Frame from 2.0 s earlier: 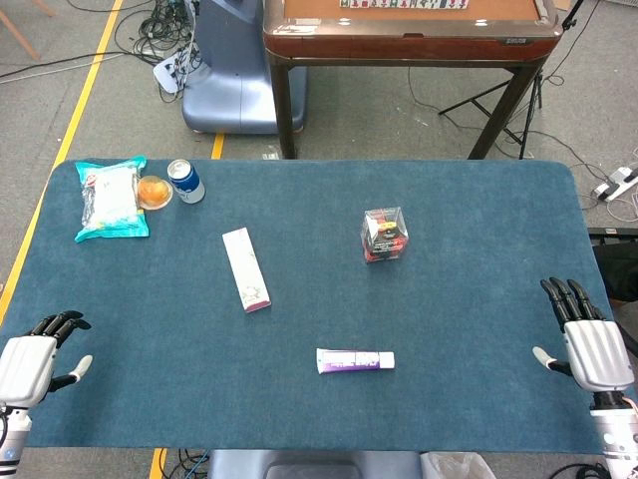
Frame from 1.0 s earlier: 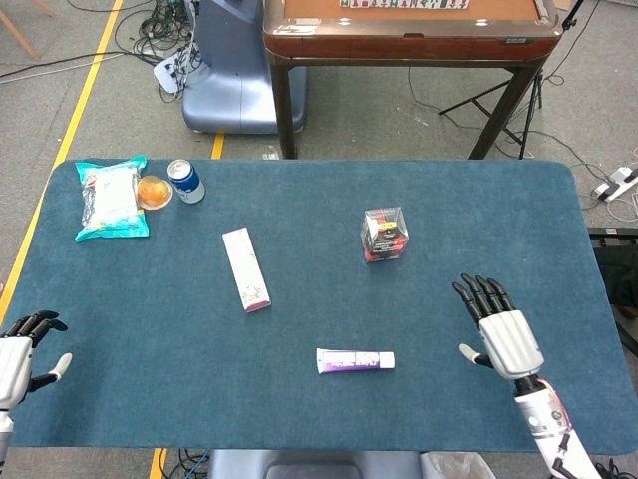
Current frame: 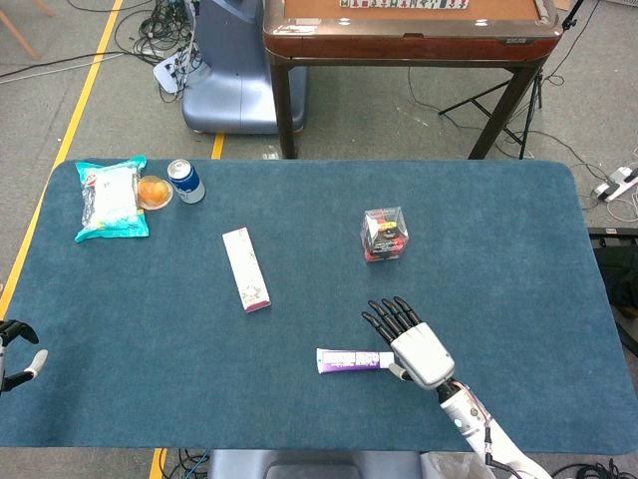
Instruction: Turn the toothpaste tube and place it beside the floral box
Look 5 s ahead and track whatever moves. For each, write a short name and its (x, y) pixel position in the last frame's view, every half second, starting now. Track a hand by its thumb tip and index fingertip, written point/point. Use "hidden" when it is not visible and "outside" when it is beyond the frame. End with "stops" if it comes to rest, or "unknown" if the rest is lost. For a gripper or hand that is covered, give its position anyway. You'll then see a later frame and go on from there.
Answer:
purple and white toothpaste tube: (355, 360) (355, 360) (354, 360) (353, 359) (352, 357) (352, 356) (352, 356) (350, 355) (341, 348) (338, 343) (338, 343)
left robot hand: (45, 352)/(37, 342) (35, 353)/(22, 353) (29, 355)/(16, 354) (22, 355)/(9, 355) (18, 357)/(5, 358) (14, 360)/(1, 360) (8, 362)/(0, 362) (2, 362)/(0, 363) outside outside outside
right robot hand: (391, 366)/(363, 314) (383, 369)/(353, 319) (380, 368)/(350, 318) (379, 358)/(349, 308) (381, 349)/(352, 298) (378, 353)/(346, 305) (368, 360)/(334, 314) (359, 359)/(325, 312) (353, 349)/(321, 301) (349, 346)/(318, 298) (346, 361)/(312, 314)

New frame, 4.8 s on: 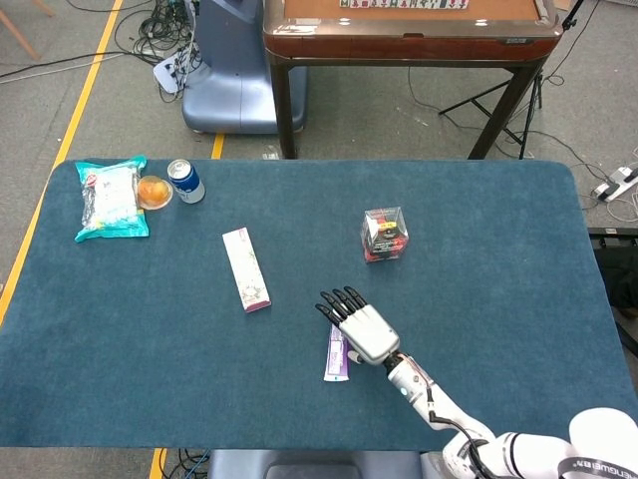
purple and white toothpaste tube: (338, 343) (338, 343) (338, 343) (337, 338) (336, 328) (333, 319) (326, 313) (318, 307) (312, 300) (308, 295) (308, 295)
right robot hand: (349, 353)/(316, 305) (342, 373)/(306, 326) (335, 386)/(298, 340) (338, 378)/(303, 330) (342, 365)/(309, 317) (346, 353)/(315, 304) (347, 342)/(319, 292) (340, 334)/(313, 284) (331, 328)/(304, 279) (324, 318)/(298, 267) (325, 326)/(296, 277)

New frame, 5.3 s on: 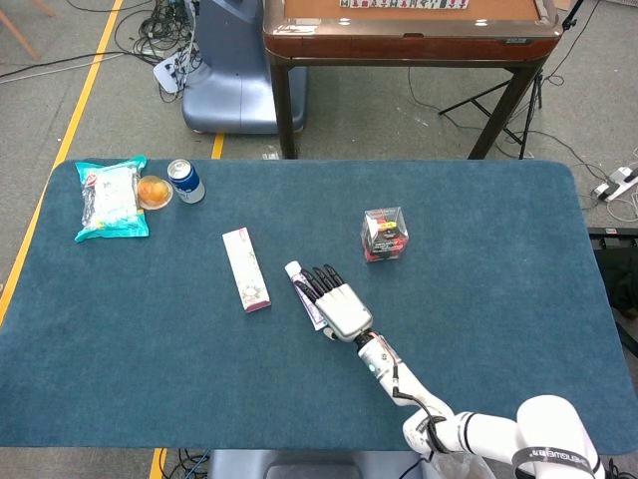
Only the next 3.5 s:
purple and white toothpaste tube: (308, 295) (308, 295) (305, 285) (301, 275) (297, 278) stops
left robot hand: outside outside outside outside outside (14, 358)/(7, 358) (49, 354)/(36, 353) (58, 356)/(47, 354)
right robot hand: (325, 330)/(295, 282) (322, 328)/(293, 279) (316, 318)/(291, 267) (308, 310)/(285, 257) (328, 313)/(302, 261) (407, 318)/(385, 260) (493, 333)/(490, 267) (537, 344)/(550, 275)

